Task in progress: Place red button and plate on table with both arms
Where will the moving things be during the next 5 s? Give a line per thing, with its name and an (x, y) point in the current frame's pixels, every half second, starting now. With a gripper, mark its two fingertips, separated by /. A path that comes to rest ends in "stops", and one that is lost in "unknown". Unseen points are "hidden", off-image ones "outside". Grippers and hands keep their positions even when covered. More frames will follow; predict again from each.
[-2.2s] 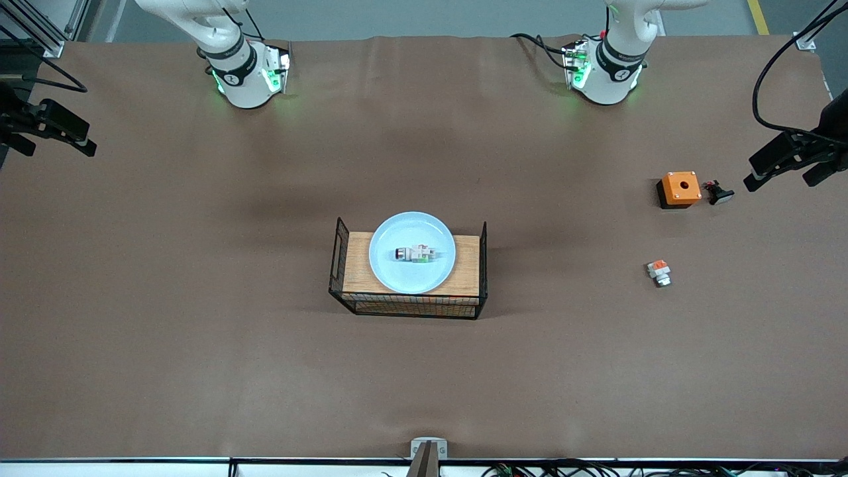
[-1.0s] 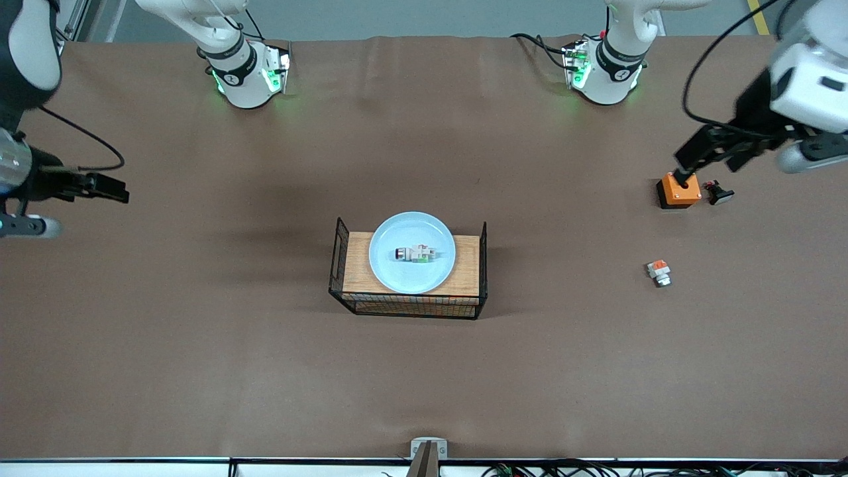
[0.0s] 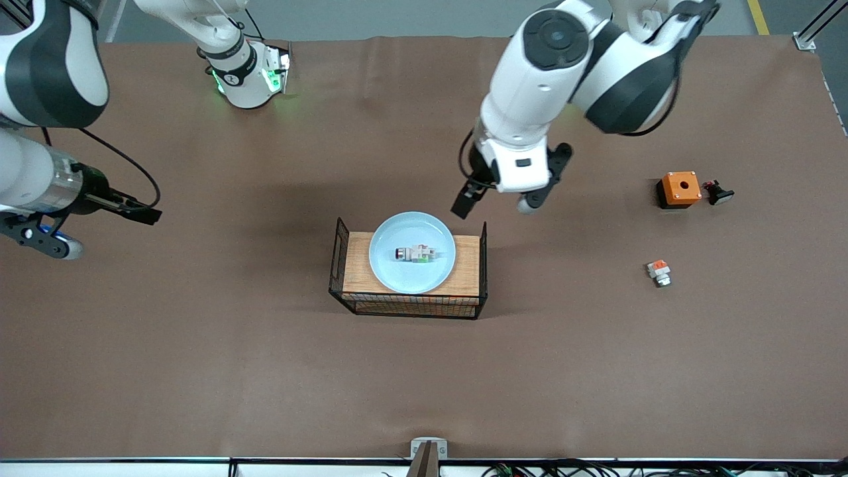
red button with white and green body: (415, 254) (415, 254) (415, 254) (415, 254) (415, 254) (415, 254) (413, 251) (417, 251) (449, 241) (524, 217) (597, 193)
robot's left gripper: (462, 214)/(486, 179) (430, 247)/(440, 207) (420, 264)/(420, 223) (420, 266)/(419, 226) (424, 270)/(423, 231) (421, 264)/(420, 237) (420, 259)/(420, 245) (418, 262)/(417, 248) (453, 254)/(454, 239) (531, 233)/(535, 217) (605, 205)/(616, 193)
robot's right gripper: (112, 195)/(155, 215) (119, 192)/(161, 215) (120, 192)/(161, 215) (120, 191)/(161, 214) (121, 191)/(162, 214) (151, 185)/(189, 211) (211, 169)/(244, 201) (267, 161)/(295, 197) (329, 167)/(350, 203) (388, 183)/(402, 219) (398, 201)/(406, 235)

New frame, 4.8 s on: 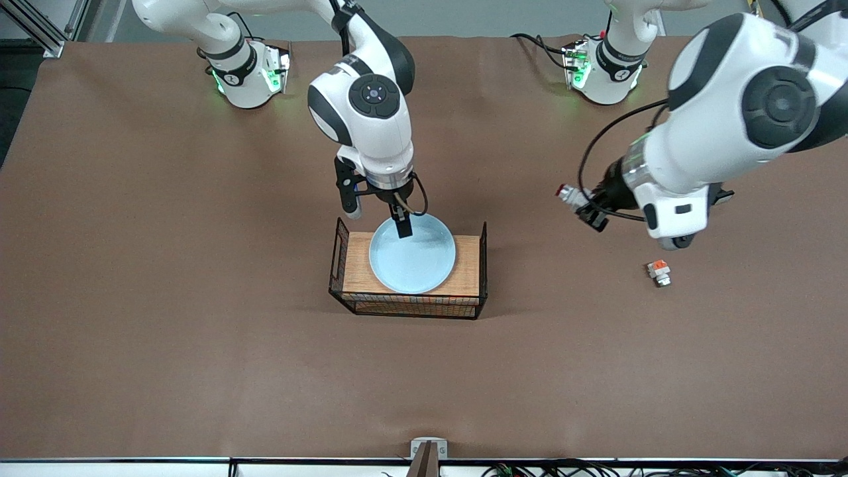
light blue plate: (412, 252) (412, 252) (412, 252) (417, 254) (423, 257) (403, 224) (364, 201) (268, 232) (172, 263) (162, 278) (177, 288)
red button with white and green body: (576, 200) (627, 184) (628, 212) (621, 229) (613, 243) (606, 251) (600, 256) stops
robot's left gripper: (583, 214)/(591, 199) (622, 195)/(638, 189) (622, 219)/(637, 219) (610, 240)/(625, 241) (608, 250)/(622, 250) (599, 258)/(612, 258) (594, 264)/(606, 264) (590, 268)/(607, 269) (601, 273)/(638, 273) (668, 253)/(712, 252) (711, 227)/(761, 224)
robot's right gripper: (395, 198)/(404, 233) (404, 201)/(413, 235) (404, 210)/(411, 239) (411, 224)/(412, 230) (414, 221)/(415, 222) (400, 181)/(400, 182) (333, 156)/(334, 157) (194, 210)/(195, 211) (113, 261)/(114, 262) (121, 282)/(122, 282) (145, 290)/(145, 290)

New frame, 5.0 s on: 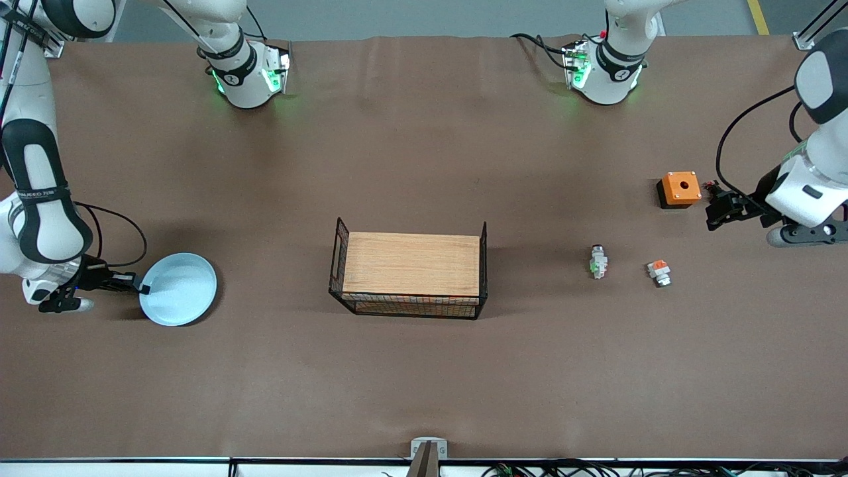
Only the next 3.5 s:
robot's left gripper: (712, 227)/(761, 223) (721, 210)/(773, 206) (732, 206)/(784, 201) (743, 203)/(797, 197) (762, 194)/(820, 188) (752, 225)/(810, 218) (751, 208)/(808, 201) (751, 198)/(808, 193)
robot's right gripper: (145, 290)/(146, 290) (137, 300)/(155, 297) (115, 290)/(146, 287) (85, 230)/(126, 234) (56, 185)/(109, 194) (81, 188)/(132, 196) (75, 161)/(129, 170) (61, 137)/(115, 147)

